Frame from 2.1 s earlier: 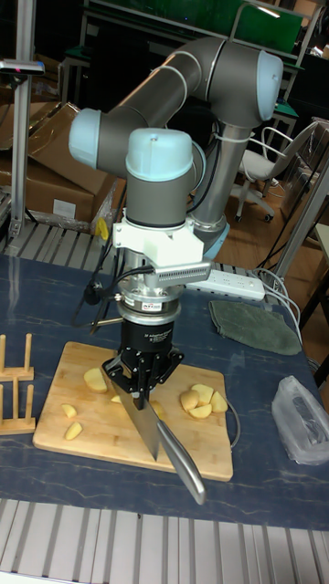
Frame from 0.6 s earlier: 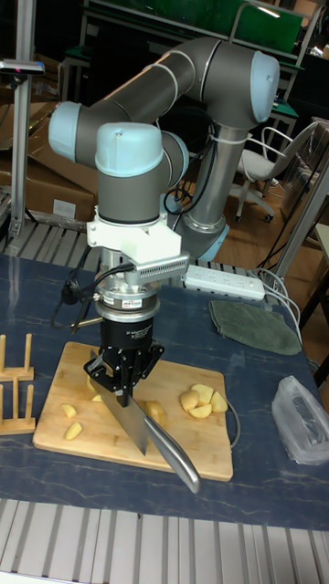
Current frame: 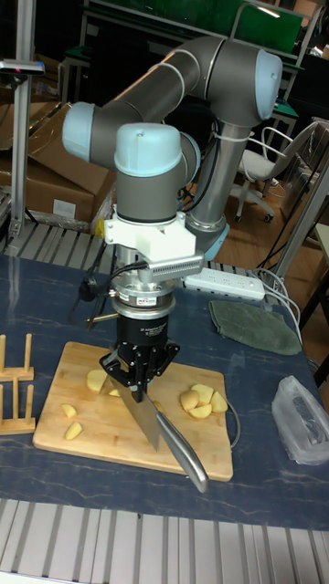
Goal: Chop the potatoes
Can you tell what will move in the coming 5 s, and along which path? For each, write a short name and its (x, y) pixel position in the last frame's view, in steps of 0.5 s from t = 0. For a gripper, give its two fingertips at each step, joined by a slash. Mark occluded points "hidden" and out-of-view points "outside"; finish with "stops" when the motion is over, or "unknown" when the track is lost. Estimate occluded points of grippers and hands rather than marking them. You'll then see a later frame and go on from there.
steel kitchen knife: (155, 424) (155, 430) (152, 432) (148, 429) (143, 426) (138, 419) (134, 407) (126, 403) (114, 403) (108, 403) (106, 402)
small potato wedge: (116, 393) (113, 400) (110, 402) (104, 401) (99, 400) (95, 393) (95, 376) (93, 365) (89, 359) (86, 356) (84, 355)
black two-finger gripper: (137, 402)/(142, 400) (136, 408)/(141, 407) (133, 410)/(138, 408) (128, 408)/(133, 406) (122, 406)/(127, 404) (117, 400)/(123, 398) (114, 386)/(120, 384) (108, 378)/(114, 376) (100, 372)/(106, 371) (96, 370)/(103, 369) (94, 369)/(101, 369)

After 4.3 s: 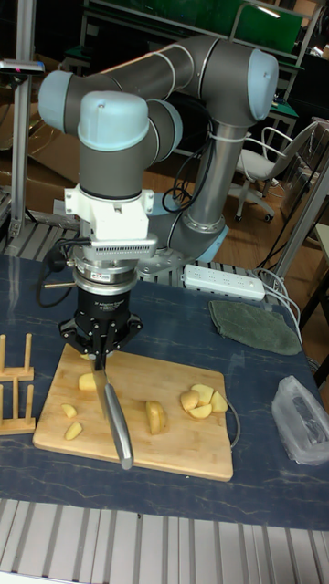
steel kitchen knife: (109, 403) (107, 402) (104, 401) (105, 398) (107, 393) (108, 391) (107, 395) (106, 399) (110, 403) (113, 406) (114, 407)
small potato wedge: (87, 356) (85, 355) (83, 355) (84, 351) (88, 345) (91, 343) (91, 347) (91, 351) (96, 353) (100, 355) (101, 356)
black two-finger gripper: (97, 370)/(103, 369) (95, 369)/(101, 369) (93, 369)/(99, 368) (94, 365)/(100, 365) (97, 359)/(103, 359) (99, 357)/(105, 357) (98, 361)/(105, 361) (98, 365)/(104, 365) (102, 368)/(108, 368) (105, 371)/(111, 371) (106, 372)/(112, 372)

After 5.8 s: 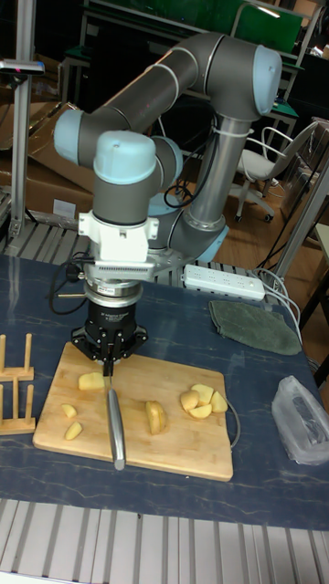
steel kitchen knife: (113, 411) (103, 401) (101, 396) (100, 395) (100, 397) (101, 400) (106, 399) (115, 394) (124, 390) (118, 397) (113, 419)
flat potato slice: (94, 381) (79, 380) (79, 380) (79, 380) (79, 380) (79, 380) (83, 379) (89, 376) (95, 374) stops
small potato wedge: (100, 360) (89, 348) (83, 347) (78, 348) (78, 352) (77, 355) hidden hidden hidden hidden hidden
black two-finger gripper: (105, 376)/(112, 376) (94, 364)/(100, 364) (90, 362)/(96, 362) (88, 363)/(94, 362) (88, 366)/(94, 366) (87, 370)/(94, 370) (93, 367)/(99, 367) (102, 360)/(109, 359) (112, 352)/(118, 351) (104, 359)/(110, 359) (99, 381)/(105, 381)

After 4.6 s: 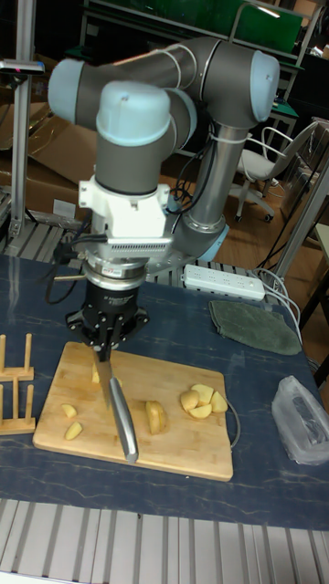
steel kitchen knife: (116, 399) (113, 424) (120, 427) (128, 430) (133, 434) (129, 443) (132, 442) (136, 439) (140, 436) (166, 443) (185, 452)
black two-finger gripper: (102, 361)/(108, 361) (98, 386)/(104, 386) (107, 389)/(114, 389) (116, 392)/(123, 391) (122, 395)/(129, 395) (118, 404)/(124, 404) (119, 404)/(126, 403) (123, 401)/(129, 401) (126, 399)/(133, 398) (153, 404)/(160, 404) (173, 412)/(180, 412)

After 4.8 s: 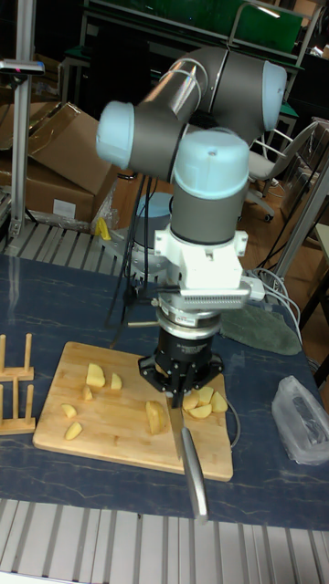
steel kitchen knife: (185, 448) (185, 459) (182, 463) (177, 466) (171, 469) (166, 463) (160, 457) (154, 451) (152, 445) (150, 440) (150, 440)
thick potato slice with skin: (153, 417) (153, 417) (151, 418) (146, 419) (142, 421) stops
black two-finger gripper: (174, 408)/(180, 407) (172, 419)/(178, 419) (167, 423)/(174, 423) (161, 426)/(168, 426) (155, 429)/(161, 428) (151, 424)/(158, 423) (147, 417)/(154, 417) (143, 411)/(150, 410) (140, 404)/(147, 404) (137, 398)/(144, 398) (137, 398)/(143, 397)

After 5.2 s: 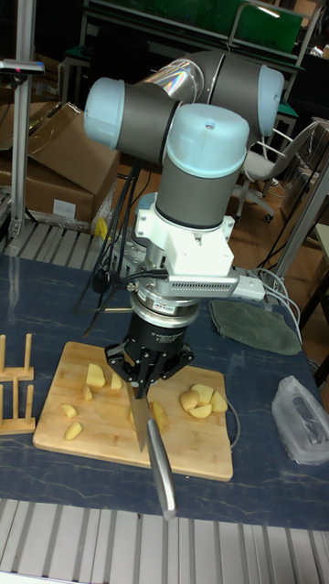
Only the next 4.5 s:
steel kitchen knife: (150, 440) (154, 442) (157, 444) (168, 443) (184, 438) (178, 442) (173, 445) (168, 448) (167, 446) (166, 445)
black two-finger gripper: (137, 398)/(143, 398) (139, 401)/(146, 400) (141, 403)/(148, 403) (152, 402)/(158, 401) (168, 397)/(175, 397) (163, 402)/(170, 401) (159, 406)/(165, 406) (154, 410)/(161, 409) stops

